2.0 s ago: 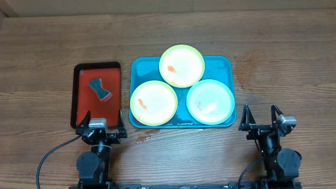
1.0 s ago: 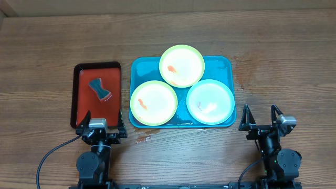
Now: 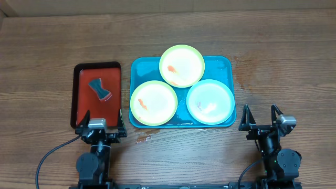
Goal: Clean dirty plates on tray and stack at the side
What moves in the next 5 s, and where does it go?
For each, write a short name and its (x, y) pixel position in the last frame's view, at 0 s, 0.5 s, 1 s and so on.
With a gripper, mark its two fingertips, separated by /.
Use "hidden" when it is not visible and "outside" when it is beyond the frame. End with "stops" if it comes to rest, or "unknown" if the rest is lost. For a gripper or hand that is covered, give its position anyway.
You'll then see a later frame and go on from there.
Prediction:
robot's left gripper: (90, 111)/(118, 110) (88, 103)/(121, 110) (69, 92)/(106, 95) (95, 48)/(125, 52) (84, 77)/(111, 70) (75, 92)/(91, 72) (84, 90)/(99, 71) (89, 91)/(102, 77) (94, 87)/(98, 83) (96, 105)/(112, 90) (99, 99)/(101, 97)

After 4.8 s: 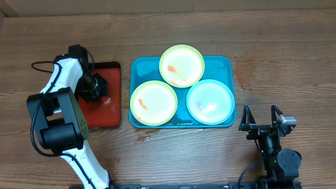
dark green and orange sponge: (98, 89) (97, 89) (96, 89) (96, 90) (96, 89) (96, 90) (94, 90) (93, 89) (92, 84) (86, 75) (85, 76)
robot's left gripper: (102, 99)/(104, 96) (86, 99)/(103, 84) (88, 94)/(99, 85) (90, 85)/(91, 85) (91, 99)/(102, 90) (87, 101)/(105, 86) (94, 99)/(98, 95) (91, 90)/(96, 87) (86, 79)/(86, 79) (91, 85)/(91, 85) (83, 73)/(83, 73)

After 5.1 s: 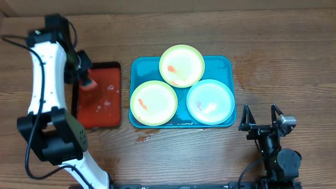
dark green and orange sponge: (86, 79) (95, 83) (155, 91) (155, 96) (154, 99) stops
robot's left gripper: (87, 79)/(87, 79) (97, 81)/(97, 81) (156, 88)/(156, 88) (152, 99)/(157, 97) (146, 90)/(154, 88) (102, 70)/(126, 57) (102, 69)/(126, 55) (102, 71)/(126, 57) (102, 71)/(126, 57) (102, 70)/(126, 57) (106, 72)/(126, 61)
robot's right gripper: (246, 105)/(272, 106) (246, 105)/(272, 106) (246, 105)/(272, 106) (246, 105)/(272, 106) (246, 105)/(272, 106) (246, 105)/(272, 106) (254, 118)/(277, 100) (251, 75)/(279, 70) (194, 61)/(212, 66) (174, 84)/(187, 81) (170, 93)/(180, 90)

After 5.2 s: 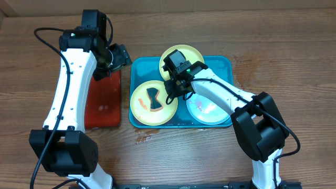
dark green and orange sponge: (154, 99) (154, 99) (154, 99) (154, 99) (154, 100) (147, 102) (141, 101) (137, 99) (133, 97) (133, 92) (132, 88)
robot's left gripper: (108, 73)/(128, 62) (123, 86)/(138, 80) (144, 92)/(153, 89) (147, 98)/(156, 95) (153, 101)/(156, 99) (144, 104)/(144, 104) (143, 93)/(144, 93) (149, 98)/(149, 98) (137, 88)/(137, 88) (156, 103)/(156, 103) (137, 103)/(137, 103)
robot's right gripper: (170, 92)/(179, 89) (174, 97)/(181, 95) (176, 97)/(179, 96) stops

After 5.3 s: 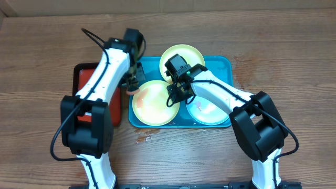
dark green and orange sponge: (132, 85) (103, 80) (96, 81) (96, 81) (96, 81) (96, 81) (96, 81) (96, 80) (98, 80) (102, 78) (103, 78)
yellow plate with one red smear: (156, 103) (151, 90) (159, 69) (159, 84) (157, 78) (177, 73) (212, 70) (246, 67) (259, 66) stops
robot's left gripper: (129, 82)/(130, 82) (100, 80)/(100, 79) (93, 81)/(93, 81) (93, 81)/(93, 81) (93, 80)/(93, 80) (93, 80)/(93, 80) (93, 80)/(93, 80) (93, 80)/(93, 80) (95, 79)/(95, 79) (100, 77)/(100, 77) (101, 77)/(101, 77)
robot's right gripper: (179, 96)/(179, 96) (169, 72)/(169, 72) (165, 59)/(165, 59) (163, 69)/(163, 69) (165, 68)/(165, 68) (229, 51)/(229, 51) (276, 65)/(276, 65) (281, 73)/(284, 75) (273, 45)/(282, 49) (197, 44)/(211, 39) (194, 55)/(208, 49)

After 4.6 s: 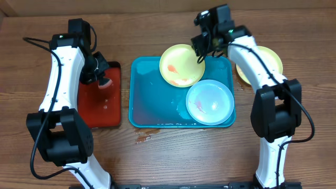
dark green and orange sponge: (103, 78) (103, 78) (104, 78) (104, 78) (115, 78) (142, 76) (158, 76) (155, 81) (150, 86) (162, 91) (145, 93)
yellow plate with two red smears: (182, 66) (182, 66) (178, 70) (172, 79) (167, 83) (164, 82) (163, 83) (162, 84) (161, 87) stops
robot's left gripper: (101, 77)/(101, 77) (101, 77)/(101, 77) (101, 77)/(101, 77) (101, 77)/(101, 77) (106, 77)/(107, 76) (140, 77)/(140, 77) (161, 70)/(161, 70) (156, 83)/(156, 83) (147, 75)/(147, 75) (161, 91)/(161, 91) (137, 91)/(137, 91)
robot's right gripper: (193, 48)/(207, 42) (194, 56)/(207, 51) (199, 57)/(200, 56) (192, 64)/(192, 64) (188, 79)/(188, 79) (187, 81)/(187, 81) (186, 83)/(186, 83) (185, 84)/(185, 84) stops

